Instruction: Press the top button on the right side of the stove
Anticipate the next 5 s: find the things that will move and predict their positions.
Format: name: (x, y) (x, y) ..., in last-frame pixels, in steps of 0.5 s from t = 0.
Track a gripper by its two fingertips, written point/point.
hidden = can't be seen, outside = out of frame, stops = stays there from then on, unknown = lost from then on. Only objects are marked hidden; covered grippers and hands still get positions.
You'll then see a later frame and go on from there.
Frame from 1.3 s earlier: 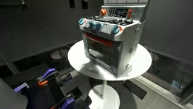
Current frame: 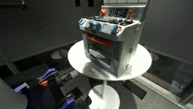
black two-finger robot gripper: (78, 6)/(91, 7) (92, 2)/(105, 2) (102, 2)/(114, 2) (110, 4)/(121, 4) (115, 3)/(126, 4) (120, 8)/(130, 10) (127, 10)/(137, 12) (128, 10)/(138, 13) (129, 11)/(139, 13) stops

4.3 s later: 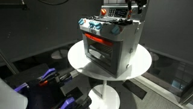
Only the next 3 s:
black two-finger robot gripper: (130, 11)/(139, 14) (130, 11)/(139, 15) (129, 11)/(138, 15) (127, 12)/(136, 15) (123, 12)/(132, 15) (116, 11)/(125, 15) (109, 11)/(118, 14)

